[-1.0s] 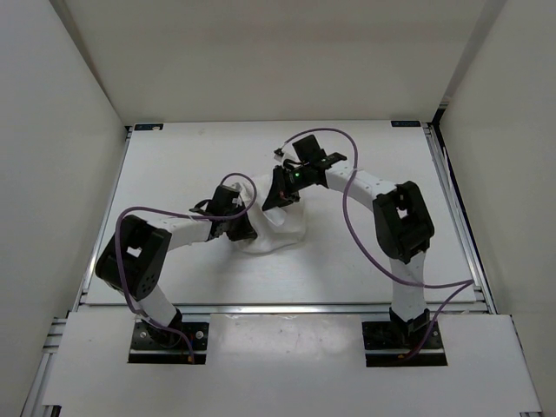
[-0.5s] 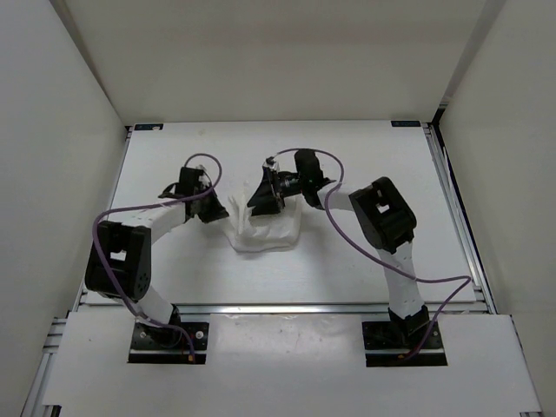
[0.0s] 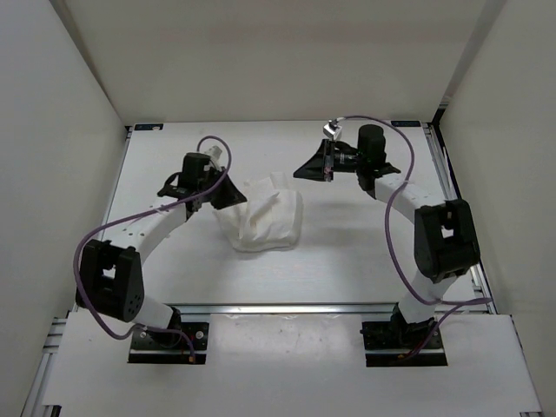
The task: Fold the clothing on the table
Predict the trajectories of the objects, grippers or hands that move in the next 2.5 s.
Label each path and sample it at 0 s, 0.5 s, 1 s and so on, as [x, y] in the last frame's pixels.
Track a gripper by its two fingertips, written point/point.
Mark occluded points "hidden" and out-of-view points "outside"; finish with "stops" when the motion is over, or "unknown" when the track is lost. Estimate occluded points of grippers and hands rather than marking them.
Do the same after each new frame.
robot's left gripper: [247, 199]/[247, 199] [272, 214]/[272, 214] [210, 212]/[210, 212] [244, 215]/[244, 215] [233, 243]/[233, 243] [219, 203]/[239, 192]
robot's right gripper: [292, 174]/[292, 174] [304, 202]/[304, 202] [300, 204]/[300, 204] [274, 213]/[274, 213] [281, 228]/[281, 228] [318, 183]/[324, 186]

